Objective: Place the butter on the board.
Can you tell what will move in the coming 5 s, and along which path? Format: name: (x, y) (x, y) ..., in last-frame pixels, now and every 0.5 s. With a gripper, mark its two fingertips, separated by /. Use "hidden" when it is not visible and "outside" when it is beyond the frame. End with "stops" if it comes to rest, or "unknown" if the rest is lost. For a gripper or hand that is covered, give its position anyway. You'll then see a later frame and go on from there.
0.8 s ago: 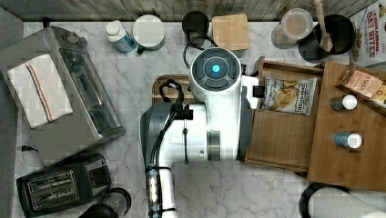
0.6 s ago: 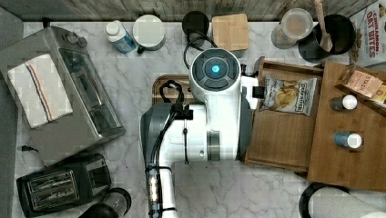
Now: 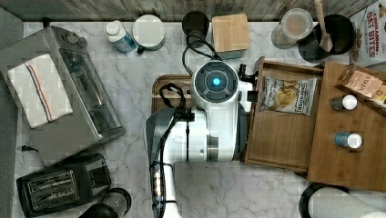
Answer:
gripper: (209, 105)/(205, 100) (194, 127)/(190, 123) (180, 145)/(177, 142) (174, 145)/(171, 141) (167, 142)/(164, 138) (166, 146)/(163, 142) (171, 152)/(158, 135) (173, 157)/(159, 138) (173, 156)/(159, 136) (173, 154)/(160, 135) (173, 152)/(159, 132)

